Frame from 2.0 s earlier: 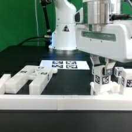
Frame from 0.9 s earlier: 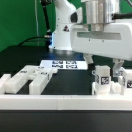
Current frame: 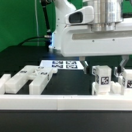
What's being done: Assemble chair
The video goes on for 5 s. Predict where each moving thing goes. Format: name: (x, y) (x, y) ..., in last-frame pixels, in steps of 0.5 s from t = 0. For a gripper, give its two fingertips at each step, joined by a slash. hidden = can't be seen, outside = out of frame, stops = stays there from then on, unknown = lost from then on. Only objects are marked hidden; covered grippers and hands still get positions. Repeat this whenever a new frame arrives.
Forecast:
gripper: (90, 73)/(116, 72) (96, 73)/(109, 72) (96, 73)/(108, 73) (97, 72)/(106, 74) (99, 72)/(105, 74) (93, 71)/(112, 76) (91, 72)/(117, 74) (90, 74)/(117, 73) (96, 74)/(111, 73) (97, 73)/(109, 74) (98, 73)/(107, 75)

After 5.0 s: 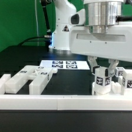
gripper: (98, 73)/(107, 75) (99, 73)/(106, 76) (92, 72)/(113, 76) (91, 74)/(117, 75) (90, 75)/(115, 74) (97, 74)/(108, 74) (97, 74)/(109, 75) (100, 74)/(109, 76) (100, 73)/(109, 77) (90, 73)/(115, 77) (89, 75)/(115, 76)

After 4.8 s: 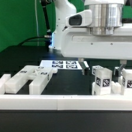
gripper: (89, 74)/(115, 76) (89, 76)/(114, 75) (93, 75)/(110, 75) (95, 75)/(107, 76) (99, 75)/(109, 77) (100, 75)/(108, 77) (93, 73)/(115, 78) (91, 75)/(117, 77) (91, 76)/(117, 76) (91, 77)/(114, 75) (97, 76)/(108, 76)

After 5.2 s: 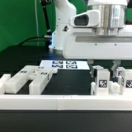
white tagged chair leg: (103, 83) (103, 83) (103, 83) (103, 83) (103, 83) (103, 83) (103, 83) (102, 83) (101, 82) (99, 81) (98, 81)
white tagged chair leg: (128, 83) (128, 83) (128, 83) (128, 83) (128, 83) (128, 83) (128, 83) (128, 83) (127, 83) (126, 83) (125, 82)
white chair seat: (112, 91) (113, 91) (113, 91) (113, 91) (113, 91) (113, 91) (113, 91) (112, 91) (111, 90) (110, 90) (109, 89)
gripper: (97, 76)/(108, 76) (98, 75)/(109, 77) (100, 75)/(107, 77) (97, 74)/(111, 78) (93, 74)/(118, 78) (91, 76)/(117, 77) (90, 77)/(114, 76) (97, 76)/(108, 76) (95, 75)/(107, 76) (91, 74)/(107, 76) (87, 67)/(113, 69)

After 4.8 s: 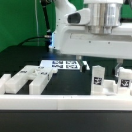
white tagged chair leg: (98, 81) (98, 81) (98, 81) (98, 81) (98, 81) (98, 80) (97, 78) (94, 75) (89, 71) (85, 73) (78, 79)
white tagged chair leg: (125, 82) (125, 82) (125, 82) (125, 82) (125, 82) (124, 81) (124, 79) (121, 76) (116, 72) (112, 73) (104, 80)
white chair seat: (109, 89) (109, 89) (109, 89) (109, 89) (109, 89) (109, 88) (108, 87) (105, 83) (100, 77) (97, 74) (91, 73)
gripper: (87, 72)/(111, 74) (86, 65)/(111, 66) (86, 65)/(111, 67) (87, 74)/(110, 75) (85, 85)/(108, 87) (86, 88)/(104, 90) (89, 88)/(101, 90) (85, 75)/(97, 76) (82, 70)/(93, 71) (80, 66)/(91, 68) (73, 65)/(84, 67)

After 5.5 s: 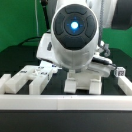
white tagged chair leg: (95, 86) (94, 89) stops
gripper: (69, 66)/(79, 68) (63, 65)/(83, 70) (62, 65)/(82, 70) (60, 64)/(80, 70) (60, 69)/(82, 74) (58, 69)/(81, 73) (44, 64)/(66, 67) (37, 67)/(60, 69) (29, 69)/(51, 71) (25, 74)/(48, 76) (24, 76)/(46, 78)

